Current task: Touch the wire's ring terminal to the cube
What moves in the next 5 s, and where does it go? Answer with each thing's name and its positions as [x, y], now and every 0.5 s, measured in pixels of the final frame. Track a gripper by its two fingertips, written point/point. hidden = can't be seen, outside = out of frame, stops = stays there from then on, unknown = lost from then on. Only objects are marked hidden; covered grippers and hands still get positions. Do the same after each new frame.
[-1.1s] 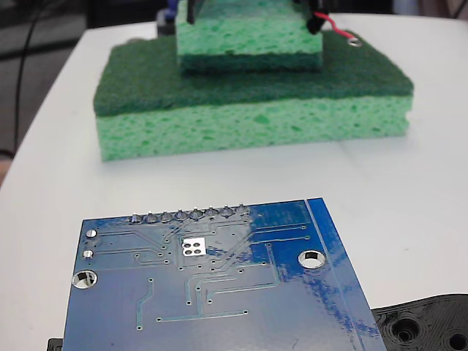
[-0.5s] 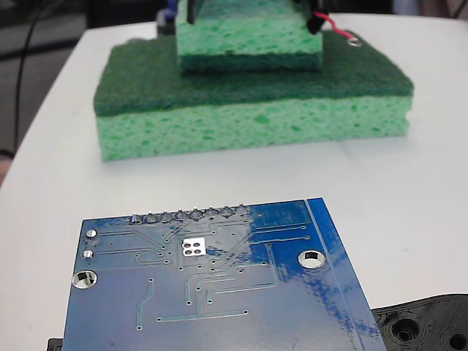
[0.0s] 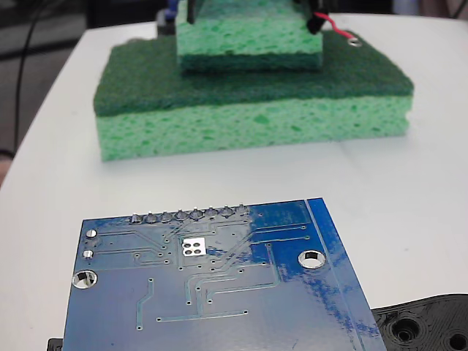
black robot gripper: [191, 23]/[313, 31] [191, 23]/[313, 31] outside outside outside [438, 118]/[467, 97] [444, 179]/[467, 155] [440, 189]/[467, 165] outside outside outside

